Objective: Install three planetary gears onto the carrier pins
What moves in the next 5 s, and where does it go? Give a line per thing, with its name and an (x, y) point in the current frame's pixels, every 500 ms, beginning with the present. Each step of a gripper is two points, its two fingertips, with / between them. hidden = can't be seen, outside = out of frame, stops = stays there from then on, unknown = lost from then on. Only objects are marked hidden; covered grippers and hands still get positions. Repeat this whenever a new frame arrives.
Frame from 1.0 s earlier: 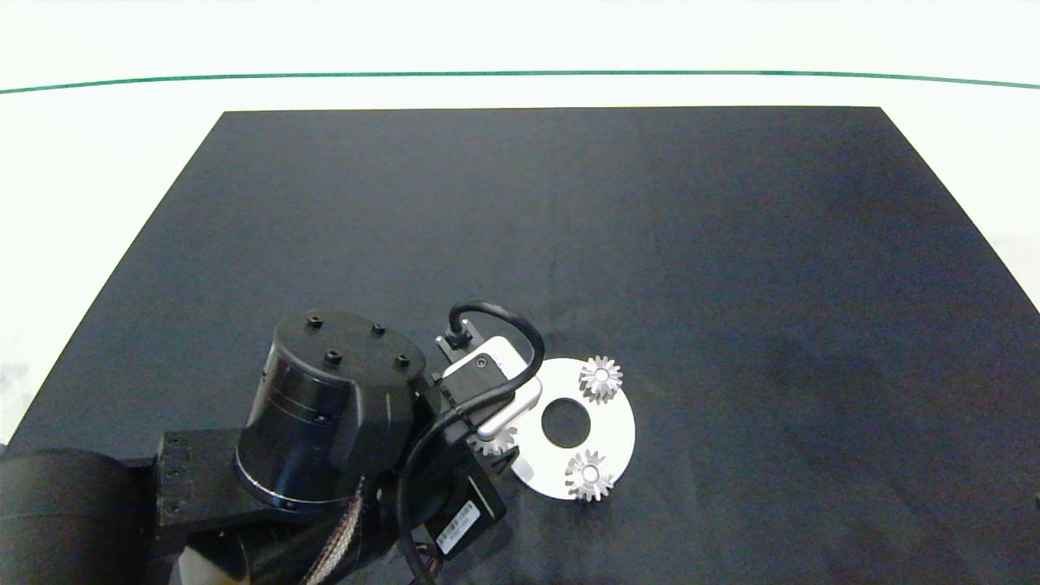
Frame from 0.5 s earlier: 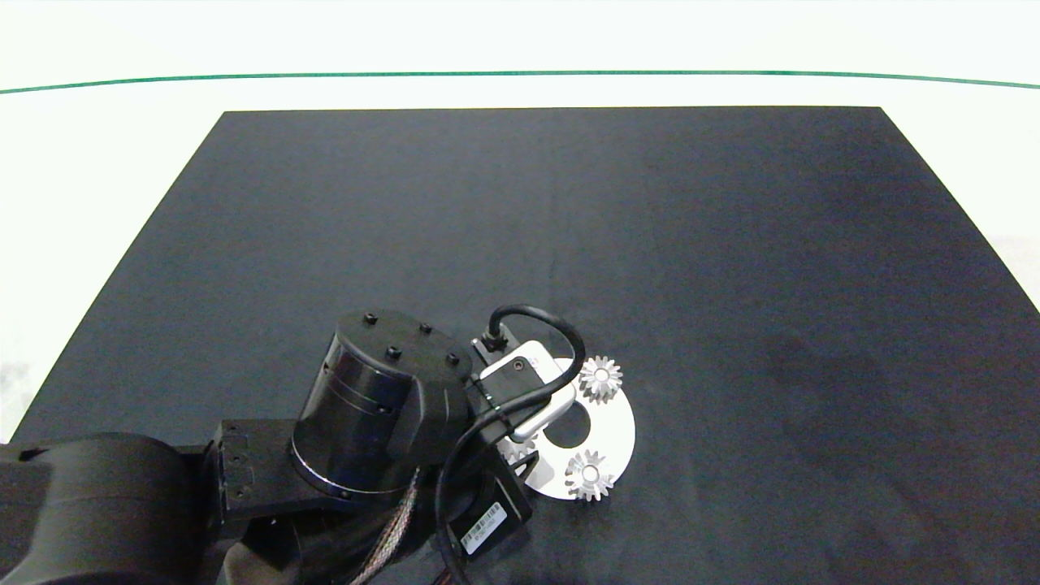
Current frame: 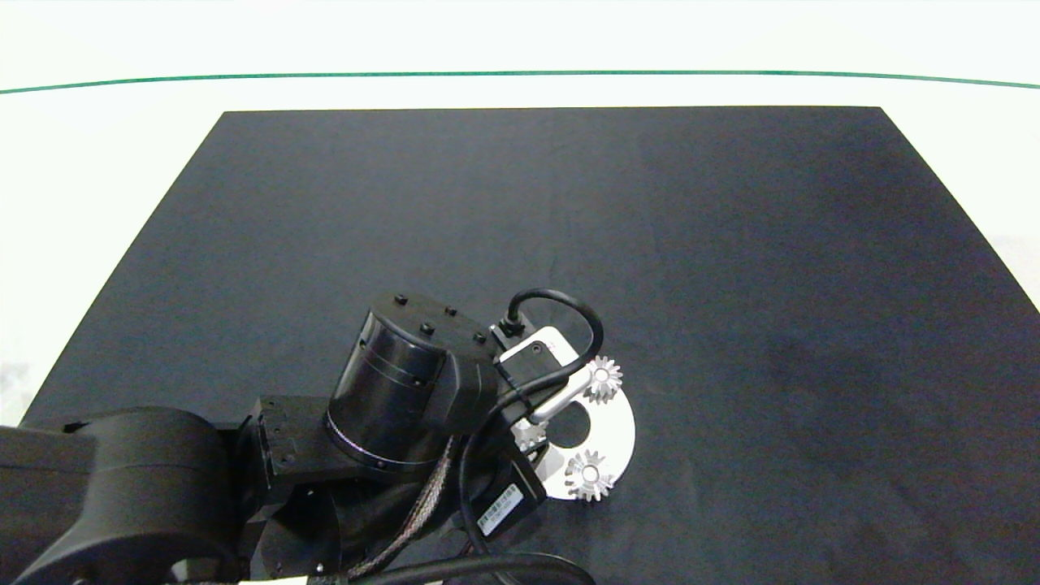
small silver gear: (525, 431) (528, 428) (522, 422) (514, 414) stops
black robot gripper: (510, 422)/(546, 445) (513, 420)/(549, 443) (507, 414)/(543, 436) (499, 408)/(535, 429) (500, 405)/(535, 426) (503, 401)/(538, 423) (503, 401)/(539, 422) (503, 404)/(538, 425) (499, 404)/(539, 430) (477, 398)/(529, 436) (442, 395)/(499, 439)

